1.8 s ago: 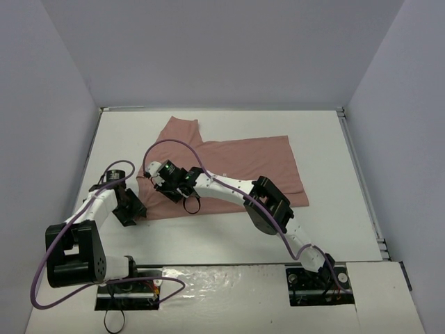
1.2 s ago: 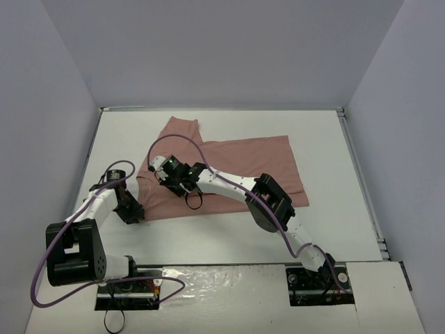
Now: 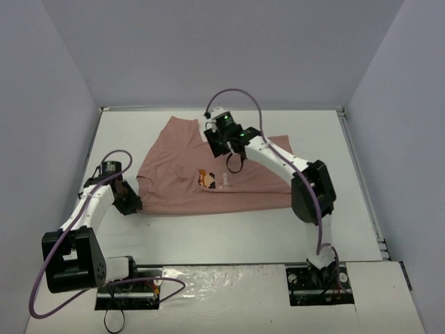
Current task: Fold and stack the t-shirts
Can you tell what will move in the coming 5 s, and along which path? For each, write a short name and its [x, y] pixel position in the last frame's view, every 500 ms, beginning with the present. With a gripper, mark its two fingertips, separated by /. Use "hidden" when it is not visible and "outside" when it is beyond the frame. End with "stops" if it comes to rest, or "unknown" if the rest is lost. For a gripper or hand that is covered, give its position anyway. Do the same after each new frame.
robot's left gripper: [137, 212]/[140, 210] [153, 188]/[158, 186] [166, 199]/[170, 197] [166, 202]/[170, 200] [166, 202]/[170, 200] [165, 202]/[170, 200] [164, 191]/[169, 190] [168, 181]/[172, 180] [164, 170]/[169, 169] [160, 163]/[165, 162] [165, 165]/[170, 164]
robot's right gripper: [215, 150]/[223, 146] [256, 185]/[264, 184] [256, 190]/[264, 191] [256, 195]/[264, 196] [256, 188]/[264, 189] [257, 171]/[265, 171] [272, 166]/[280, 167] [284, 178]/[292, 180] [273, 159]/[280, 159] [215, 151]/[222, 152] [195, 167]/[201, 167]

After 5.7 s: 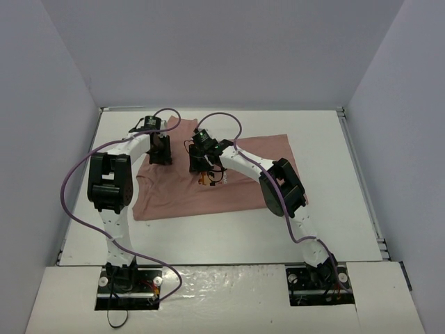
dusty pink printed t-shirt: [217, 173] [217, 173] [217, 173] [217, 173] [217, 173] [217, 173] [216, 175] [216, 178] [216, 181] [216, 183] [217, 192]
robot's left gripper: [167, 163]/[171, 163] [170, 162]/[170, 162] [169, 162]/[169, 162] [166, 161]/[166, 161] [164, 155]/[165, 155] [166, 150]/[172, 149] [171, 192]/[176, 191] [156, 212]/[162, 210] [157, 177]/[162, 176] [162, 174]/[167, 172] [160, 184]/[165, 183]
robot's right gripper: [190, 171]/[196, 171] [192, 170]/[197, 170] [195, 170]/[200, 169] [198, 169]/[203, 168] [200, 162]/[206, 161] [259, 166]/[266, 166] [285, 192]/[292, 193] [290, 203]/[297, 206] [282, 167]/[290, 170] [271, 169]/[279, 170] [278, 182]/[286, 183]

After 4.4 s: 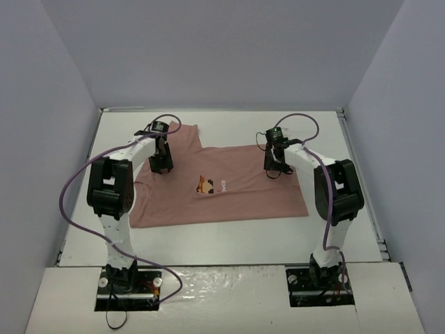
dusty pink printed t-shirt: [216, 182] [217, 191] [218, 197] [218, 198] [218, 198] [218, 198] [218, 198] [218, 197] [218, 197] [219, 194] [219, 188]
robot's left gripper: [162, 172]/[167, 170] [161, 181]/[166, 180] [157, 180]/[162, 178] [160, 133]/[165, 132] [168, 136]/[173, 136] [172, 136]/[176, 135] [175, 137]/[175, 137] [172, 130]/[172, 130] [172, 129]/[172, 129] [171, 130]/[171, 130] [167, 118]/[167, 118]
robot's right gripper: [271, 169]/[279, 169] [277, 179]/[284, 181] [281, 180]/[289, 182] [275, 152]/[283, 153] [274, 155]/[282, 155] [274, 155]/[282, 156] [275, 154]/[283, 155] [281, 155]/[292, 156] [284, 158]/[295, 160] [287, 157]/[288, 157] [291, 154]/[291, 154]

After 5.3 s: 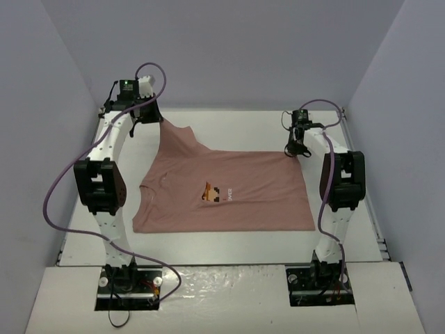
dusty pink printed t-shirt: [219, 186] [221, 190] [223, 195] [225, 200] [225, 200] [225, 201] [225, 202] [225, 201] [226, 195] [226, 189] [225, 183]
robot's left gripper: [162, 119]/[162, 119] [158, 141]/[158, 141] [154, 152]/[154, 152] [153, 172]/[153, 172] [153, 185]/[153, 185] [153, 196]/[153, 196] [147, 202]/[154, 199] [148, 176]/[158, 173] [155, 179]/[163, 176] [155, 161]/[164, 157] [174, 153]/[183, 154]
robot's right gripper: [294, 153]/[294, 153] [293, 161]/[294, 161] [296, 167]/[297, 167] [301, 164]/[301, 164] [301, 173]/[301, 173] [300, 181]/[301, 181] [299, 181]/[306, 183] [300, 179]/[307, 182] [295, 176]/[302, 178] [293, 152]/[298, 153] [280, 147]/[286, 148]

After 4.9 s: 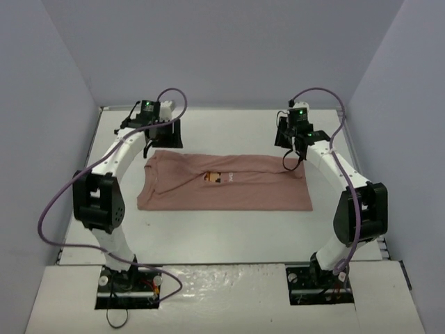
robot's left gripper: [170, 147]/[180, 147] [173, 165]/[182, 167] [177, 171]/[182, 172] [179, 171]/[179, 171] [186, 191]/[186, 191] [178, 184]/[195, 187] [159, 176]/[174, 175] [163, 177]/[171, 176] stops
robot's right gripper: [278, 141]/[285, 142] [282, 166]/[288, 167] [282, 171]/[288, 172] [282, 172]/[288, 173] [285, 173]/[291, 174] [294, 166]/[300, 168] [297, 167]/[303, 170] [298, 167]/[303, 169] [309, 158]/[313, 160] [299, 171]/[305, 174] [295, 173]/[300, 176]

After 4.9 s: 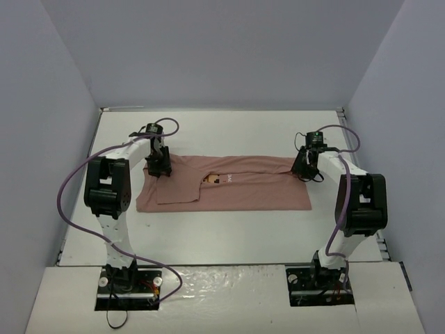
robot's left gripper: [162, 176]/[168, 175] [163, 176]/[167, 175] [165, 176]/[166, 176] [164, 176]/[164, 176] [163, 177]/[163, 177] [163, 177]/[163, 177] [163, 177]/[163, 177] [163, 177]/[163, 177] [162, 177]/[163, 177] [156, 171]/[166, 168] [167, 165]/[176, 162]
robot's right gripper: [295, 173]/[300, 175] [297, 174]/[298, 175] [301, 171]/[301, 171] [303, 181]/[307, 182] [298, 156]/[304, 157] [293, 165]/[299, 167] [293, 164]/[296, 165] [296, 154]/[296, 154] [295, 150]/[295, 150] [295, 144]/[299, 145] [288, 167]/[292, 168]

